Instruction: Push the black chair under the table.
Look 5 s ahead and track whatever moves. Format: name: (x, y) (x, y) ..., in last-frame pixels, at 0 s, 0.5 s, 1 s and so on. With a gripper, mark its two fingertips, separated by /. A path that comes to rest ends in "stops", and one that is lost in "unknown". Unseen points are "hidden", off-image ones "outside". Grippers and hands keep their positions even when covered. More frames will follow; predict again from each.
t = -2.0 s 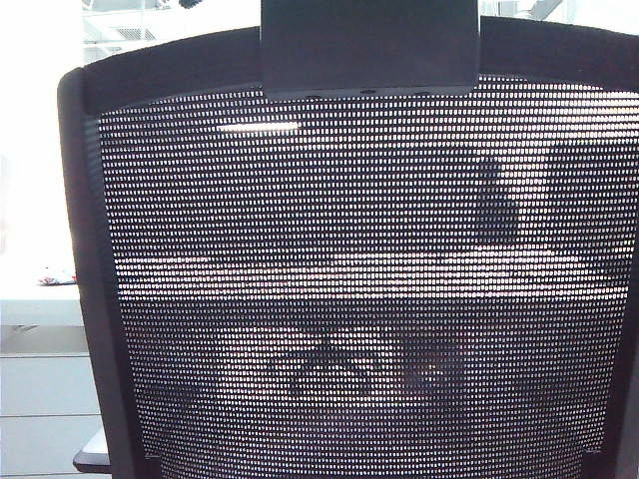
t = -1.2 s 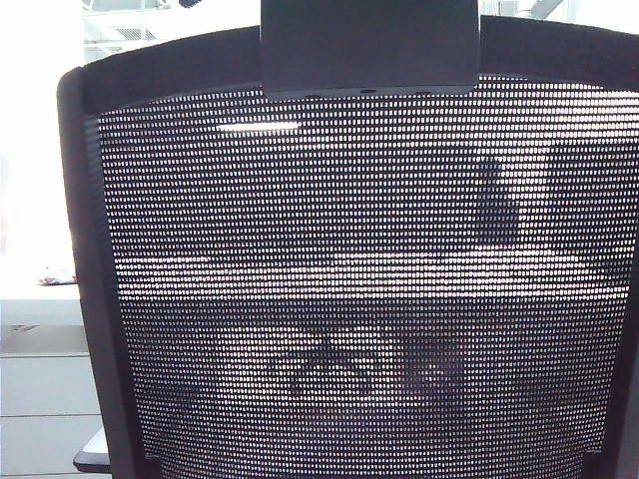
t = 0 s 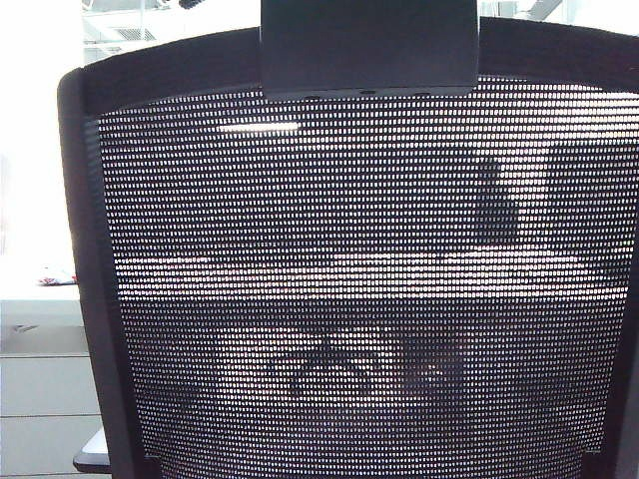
black mesh office chair: (364, 249) (364, 249) (364, 249) (364, 249) (363, 250) (362, 251) (362, 252) (361, 255) (364, 259) (367, 263) (369, 266)
left gripper: outside (114, 121)/(118, 112) (115, 129)/(119, 120) (118, 140)/(123, 129) (114, 143)/(119, 132) (112, 145)/(117, 136) (144, 155)/(148, 147) (168, 168)/(171, 161) (188, 178)/(190, 172) (202, 189)/(204, 184) (212, 198)/(214, 192)
right gripper: outside (590, 72)/(578, 52) (612, 112)/(607, 101) (631, 122)/(629, 113) (618, 113)/(615, 105) (614, 121)/(611, 113) (594, 132)/(590, 124) (562, 146)/(559, 139) (553, 154)/(550, 148) (532, 172)/(529, 167) (504, 197)/(502, 192)

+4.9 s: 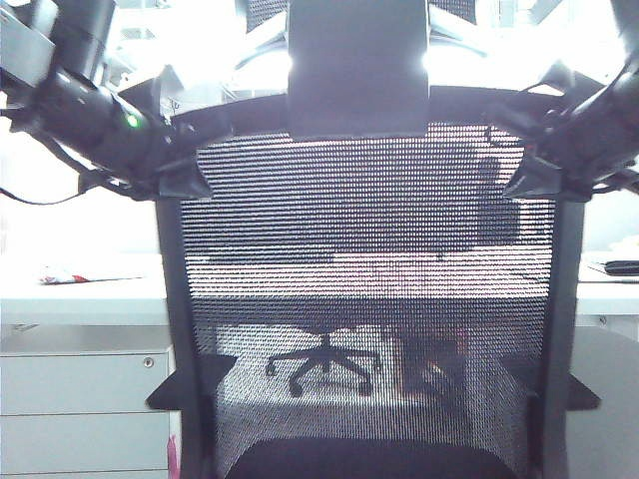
black mesh office chair: (368, 265) (369, 267) (369, 268) (365, 270) (356, 273) stops
left gripper: (209, 198)/(211, 192) (226, 200)/(228, 194) (240, 202)/(241, 196) (244, 201)/(245, 195) (239, 201)/(241, 195) (240, 198)/(241, 192) (246, 157)/(246, 150) outside outside outside outside
right gripper: (505, 197)/(503, 192) (496, 197)/(494, 192) (487, 200)/(485, 194) (475, 203)/(474, 197) (457, 206)/(457, 200) (456, 202)/(456, 196) (481, 175)/(481, 168) (547, 60)/(549, 54) outside outside outside

